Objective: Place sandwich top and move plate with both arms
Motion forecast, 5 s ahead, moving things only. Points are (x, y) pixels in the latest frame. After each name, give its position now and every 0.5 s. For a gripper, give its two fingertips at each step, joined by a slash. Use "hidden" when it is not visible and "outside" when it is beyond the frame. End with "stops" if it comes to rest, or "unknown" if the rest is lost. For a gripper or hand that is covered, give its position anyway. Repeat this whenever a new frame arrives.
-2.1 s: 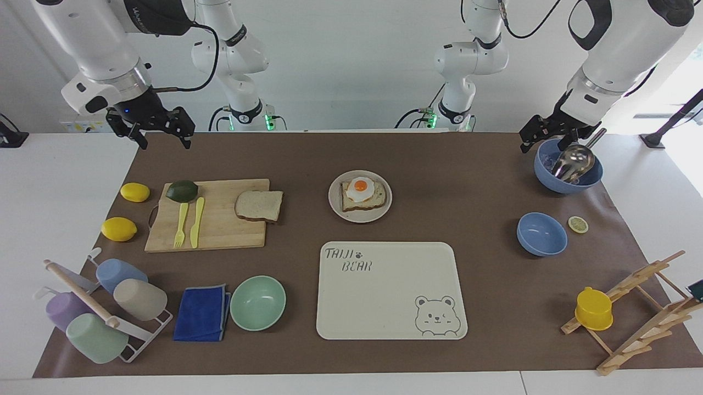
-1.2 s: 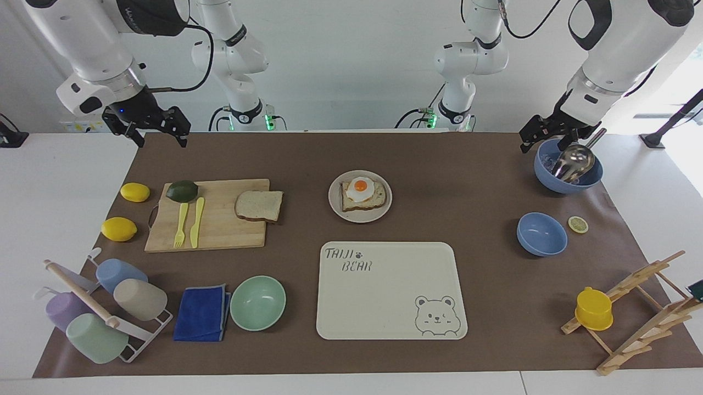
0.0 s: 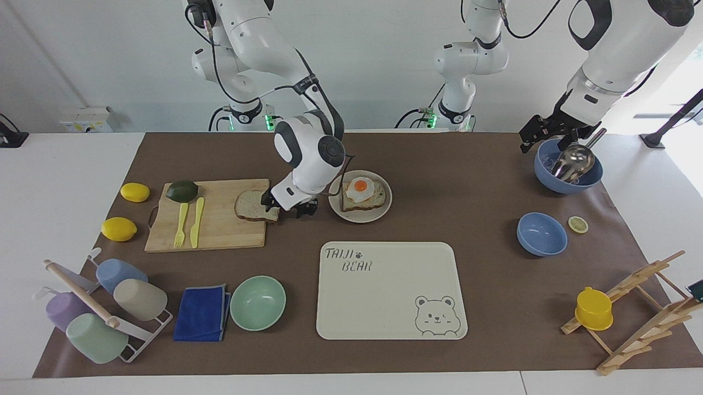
plain bread slice: (259, 205) (257, 205) (254, 205) (251, 205) (298, 197) (353, 193) (359, 198) stops
robot's left gripper: (526, 150)/(561, 147) (526, 150)/(561, 147) (526, 150)/(561, 147) (526, 150)/(561, 147) (526, 150)/(561, 147) (526, 150)/(561, 147) (526, 150)/(561, 147) (526, 150)/(561, 147) (508, 151)/(543, 150) (435, 159)/(467, 159) (397, 180)/(426, 181)
robot's right gripper: (268, 210)/(296, 216) (258, 207)/(284, 213) (260, 207)/(278, 211) (267, 206)/(271, 207) (312, 190)/(315, 190) (368, 186)/(370, 186) (368, 185)/(381, 184) (301, 177)/(336, 178) (197, 165)/(237, 167) (171, 161)/(211, 160) (168, 156)/(207, 156)

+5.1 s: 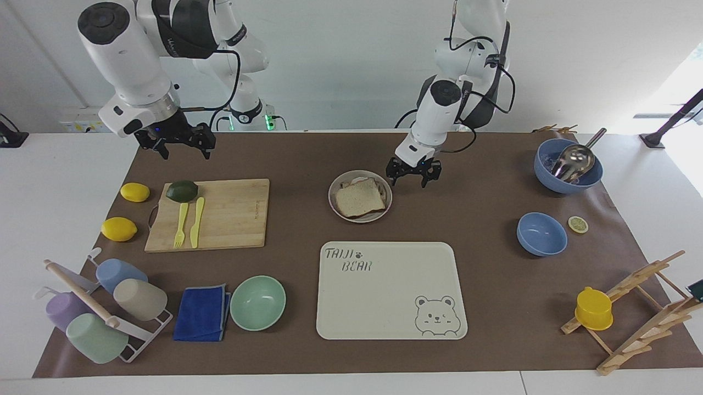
plain bread slice: (359, 199) (359, 199) (359, 199) (360, 199) (366, 203) (383, 228) (393, 273) (393, 283) stops
round white plate: (360, 196) (360, 196) (360, 196) (361, 197) (367, 201) (384, 224) (394, 268) (394, 278) stops
bread slice with fried egg: (362, 194) (362, 194) (362, 194) (363, 195) (369, 199) (386, 222) (397, 265) (396, 275) stops
robot's left gripper: (394, 185)/(422, 186) (390, 197)/(413, 197) (385, 196)/(403, 196) (390, 197)/(393, 197) (391, 197)/(392, 197) (422, 215)/(423, 215) (432, 271)/(433, 271) (429, 278)/(430, 278) (426, 277)/(443, 280) (470, 243)/(499, 245) (522, 168)/(557, 167)
robot's right gripper: (168, 156)/(206, 156) (156, 158)/(195, 159) (148, 157)/(187, 158) (152, 157)/(191, 158) (155, 157)/(194, 157) (157, 157)/(196, 156) stops

